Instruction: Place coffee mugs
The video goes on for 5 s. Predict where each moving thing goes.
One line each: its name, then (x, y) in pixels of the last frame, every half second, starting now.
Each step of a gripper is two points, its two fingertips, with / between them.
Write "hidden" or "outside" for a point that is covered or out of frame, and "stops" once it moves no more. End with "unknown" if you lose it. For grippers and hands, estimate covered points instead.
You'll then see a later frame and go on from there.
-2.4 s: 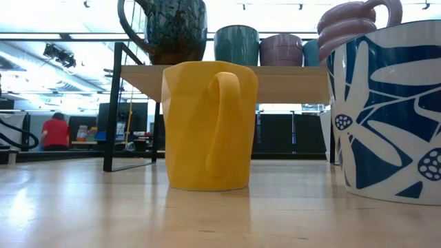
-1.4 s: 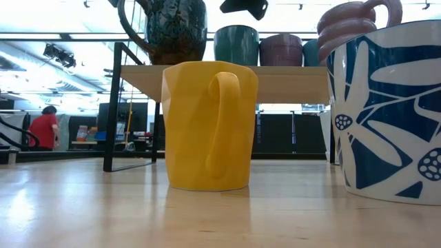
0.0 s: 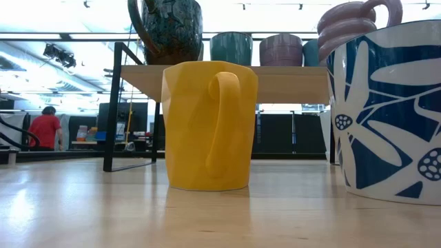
yellow faceted mug: (209, 126) (209, 126) (209, 126) (209, 126) (209, 126) (209, 126) (232, 84) (254, 42) (276, 0) (255, 12) (235, 23)
robot's left gripper: outside outside outside outside outside (228, 48)/(255, 23) (219, 103)/(242, 92) (224, 107)/(226, 106) outside outside (241, 0)/outside
robot's right gripper: outside (235, 18)/(236, 23) outside outside outside outside outside outside outside stops

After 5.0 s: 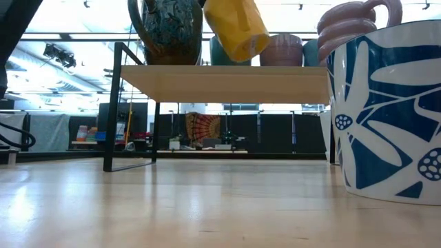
yellow faceted mug: (235, 23) (234, 31) (231, 35) (232, 38) stops
blue and white floral mug: (409, 114) (409, 114) (409, 114) (409, 114) (409, 114) (409, 114) (409, 114) (409, 114) (409, 114) (408, 112) (354, 58)
robot's left gripper: (241, 0)/outside (239, 16)/(240, 15) (237, 21)/(238, 20) (235, 26)/(236, 23) (242, 28)/(247, 19) outside outside outside outside outside outside
robot's right gripper: outside outside outside outside outside outside outside outside outside/(387, 4) (416, 78)/(388, 92) (354, 3)/(354, 3)

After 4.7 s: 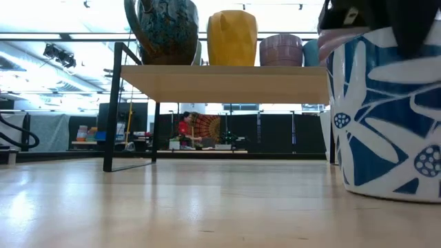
blue and white floral mug: (407, 112) (324, 34) (276, 9) (276, 3) (298, 19) (298, 29) (296, 34) stops
robot's right gripper: (400, 69)/(390, 76) outside outside outside outside outside (280, 8)/(283, 16) outside outside outside outside/(327, 10)

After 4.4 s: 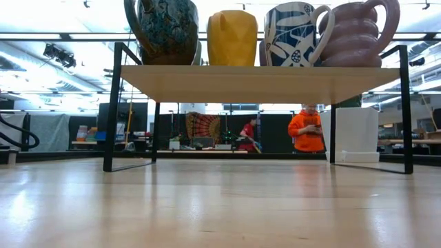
blue and white floral mug: (296, 36) (295, 36) (293, 36) (291, 35) (286, 34) (285, 33) (288, 34) (291, 35) stops
robot's right gripper: outside outside/(325, 9) outside/(325, 6) (327, 8)/(320, 18) outside/(307, 1) outside (267, 12)/(269, 21) outside/(271, 5) outside outside outside

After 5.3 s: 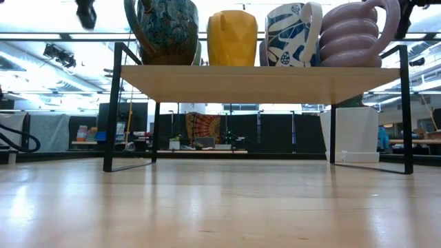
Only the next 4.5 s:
robot's left gripper: outside (118, 30)/(114, 19) (121, 51)/(119, 41) stops
robot's right gripper: outside (355, 9)/(353, 20) (351, 20)/(350, 30) stops

